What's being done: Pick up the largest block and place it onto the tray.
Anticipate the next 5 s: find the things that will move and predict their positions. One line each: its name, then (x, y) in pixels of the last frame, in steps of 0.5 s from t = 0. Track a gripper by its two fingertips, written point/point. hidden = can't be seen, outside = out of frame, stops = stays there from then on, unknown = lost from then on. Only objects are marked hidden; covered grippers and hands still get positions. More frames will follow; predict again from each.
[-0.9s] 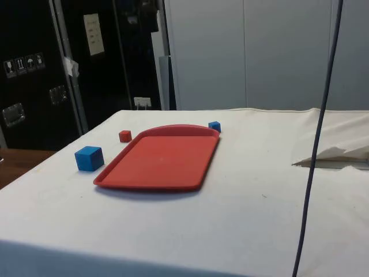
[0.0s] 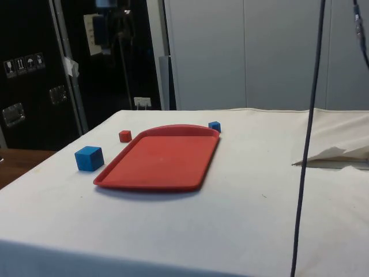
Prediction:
large blue cube: (89, 158) (89, 158) (89, 158) (89, 158) (89, 158) (89, 158) (89, 158) (89, 158) (89, 154) (88, 145) (93, 131)
black robot gripper: (110, 66)/(128, 60) (88, 79)/(108, 72) (79, 94)/(100, 86) (76, 110)/(97, 101) (73, 125)/(95, 117) (75, 137)/(94, 128) (78, 148)/(95, 137) (81, 159)/(95, 147) (81, 158)/(93, 147) (81, 150)/(92, 139) (86, 135)/(96, 126)

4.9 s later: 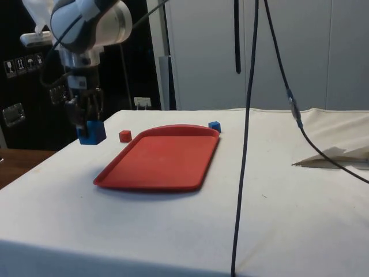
large blue cube: (91, 132) (99, 126) (109, 124) (121, 123) (135, 130) (149, 137) (158, 144) (158, 149) (159, 152) stops
black robot gripper: (84, 136)/(95, 127) (92, 130)/(102, 121) (102, 128)/(112, 119) (115, 128)/(123, 118) (130, 134)/(137, 124) (144, 142)/(151, 132) (153, 148)/(160, 138) (152, 151)/(161, 141) (149, 150)/(160, 139) (141, 128)/(152, 120) (135, 111)/(145, 104)

